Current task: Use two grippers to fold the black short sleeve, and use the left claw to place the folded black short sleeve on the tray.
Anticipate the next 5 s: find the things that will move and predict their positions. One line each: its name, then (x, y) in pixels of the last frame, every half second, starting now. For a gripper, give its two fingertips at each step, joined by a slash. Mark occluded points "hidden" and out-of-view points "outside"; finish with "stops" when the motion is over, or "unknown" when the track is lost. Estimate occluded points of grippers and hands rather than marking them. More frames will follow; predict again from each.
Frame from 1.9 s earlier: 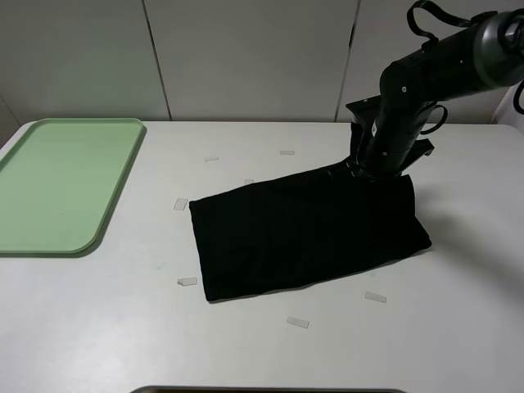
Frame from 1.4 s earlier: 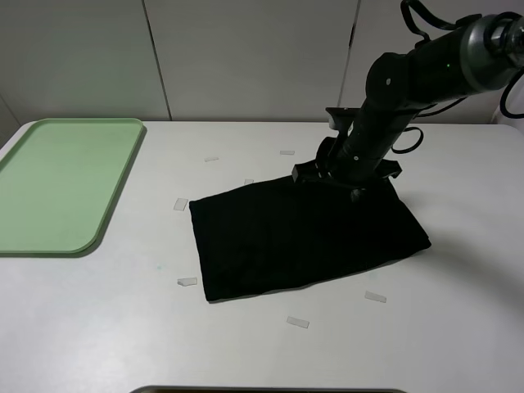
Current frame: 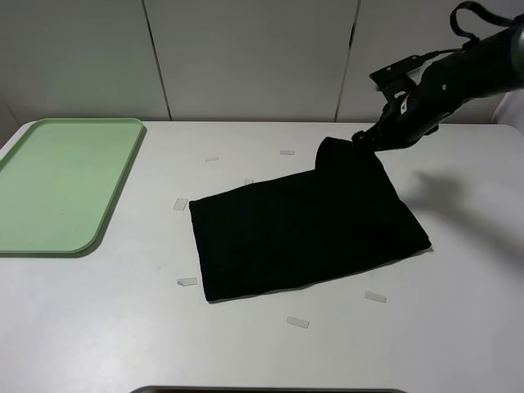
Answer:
right gripper: (354, 137)/(363, 150) (323, 150)/(334, 163) (292, 164)/(305, 176) (336, 136)/(346, 152) (430, 80)/(435, 102) (505, 35)/(506, 61) outside outside outside outside outside

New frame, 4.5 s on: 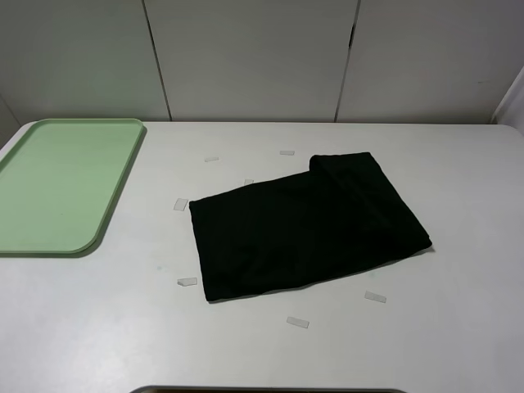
black short-sleeve shirt: (309, 225) (309, 225) (309, 225) (309, 225) (309, 225) (309, 225) (309, 225) (311, 225) (315, 225) (305, 229) (206, 236)
left gripper: outside outside outside (81, 185)/(23, 208) (168, 199)/(124, 223) (191, 210)/(150, 235) (213, 221)/(175, 247) (234, 225)/(202, 251) (241, 229)/(224, 245) (221, 233)/(215, 241) (132, 213)/(127, 220)

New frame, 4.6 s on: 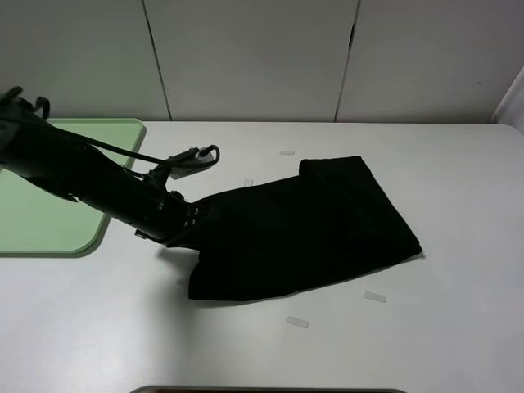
black short-sleeve shirt: (302, 230) (197, 237) (181, 235) (215, 234) (223, 232) (233, 227) (238, 230) (240, 230) (241, 228) (242, 223) (242, 221)
left gripper: (217, 233)/(211, 241) (125, 211)/(120, 218) (131, 198)/(126, 206) (201, 188)/(196, 196) (218, 188)/(213, 196) (224, 171)/(219, 180) (244, 166)/(239, 176) (263, 183)/(257, 192) (279, 180)/(277, 193) (287, 145)/(292, 167) (254, 127)/(245, 143)

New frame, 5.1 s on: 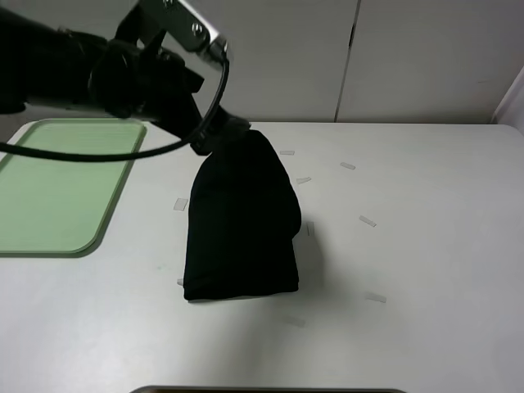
black short-sleeve shirt: (242, 221) (242, 221) (245, 223) (246, 229) stops
left gripper: (249, 124)/(237, 139) (209, 143)/(191, 167) (241, 151)/(227, 176) (252, 191)/(243, 203) (257, 202)/(249, 213) (257, 192)/(249, 202) (242, 142)/(223, 161) (226, 164)/(210, 173) (231, 184)/(186, 191) (212, 198)/(164, 209) (210, 220)/(167, 239)

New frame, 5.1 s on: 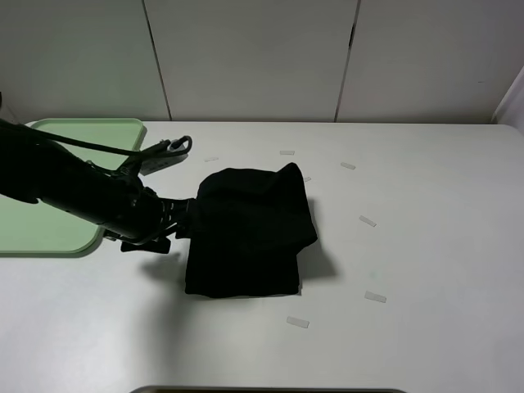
black short-sleeve shirt: (247, 232) (249, 231) (260, 228) (206, 232) (127, 198) (69, 180) (60, 182) (51, 183) (43, 185) stops
left gripper: (211, 227)/(169, 247) (229, 219)/(202, 239) (241, 214)/(234, 225) (193, 219)/(187, 226) (118, 187)/(111, 194) (59, 173)/(52, 181) (49, 165)/(40, 176) (39, 156)/(27, 172) (30, 147)/(15, 168) (50, 128)/(29, 147) (65, 149)/(47, 167)

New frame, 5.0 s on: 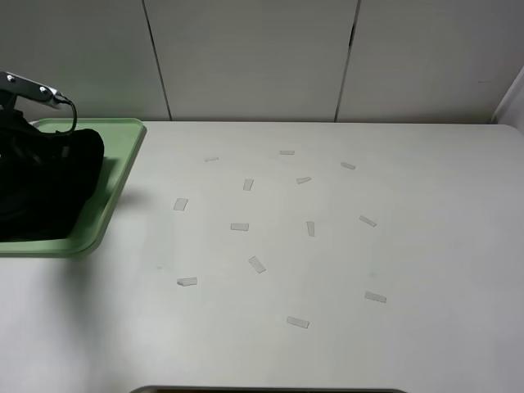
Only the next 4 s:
left gripper: (65, 153)/(47, 170) (60, 104)/(42, 124) (54, 54)/(36, 78) (50, 31)/(27, 54) (50, 27)/(44, 38) outside outside outside outside

